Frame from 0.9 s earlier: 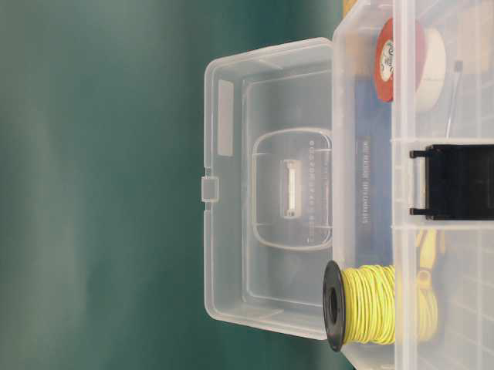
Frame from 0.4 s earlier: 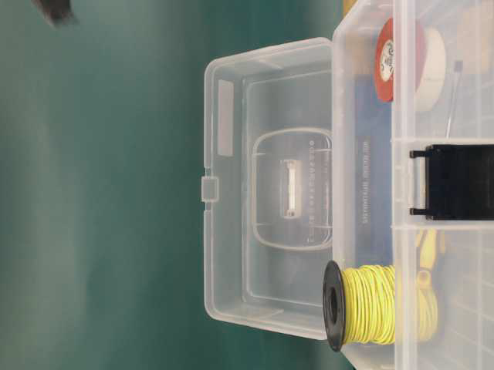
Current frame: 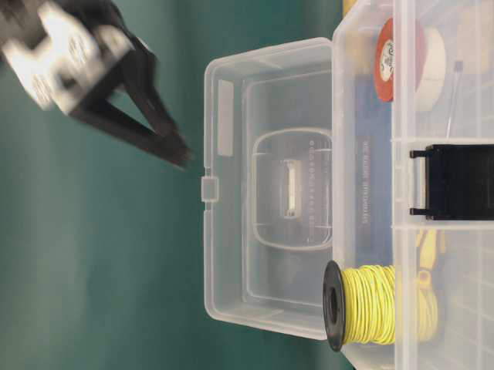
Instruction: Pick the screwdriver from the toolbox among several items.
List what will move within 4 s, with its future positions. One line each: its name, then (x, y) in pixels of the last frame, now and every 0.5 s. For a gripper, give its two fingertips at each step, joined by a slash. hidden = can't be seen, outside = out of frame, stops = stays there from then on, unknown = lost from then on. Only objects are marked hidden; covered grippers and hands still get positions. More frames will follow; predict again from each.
yellow-handled screwdriver: (438, 189) (438, 189) (439, 186) (393, 176) (320, 169) (320, 181) hidden hidden hidden
black and white robot gripper: (184, 168)/(191, 156) (320, 241)/(315, 205) (393, 232)/(388, 209) (395, 214)/(390, 201) (331, 204)/(325, 191) (337, 216)/(330, 199) outside outside (315, 187)/(289, 152)

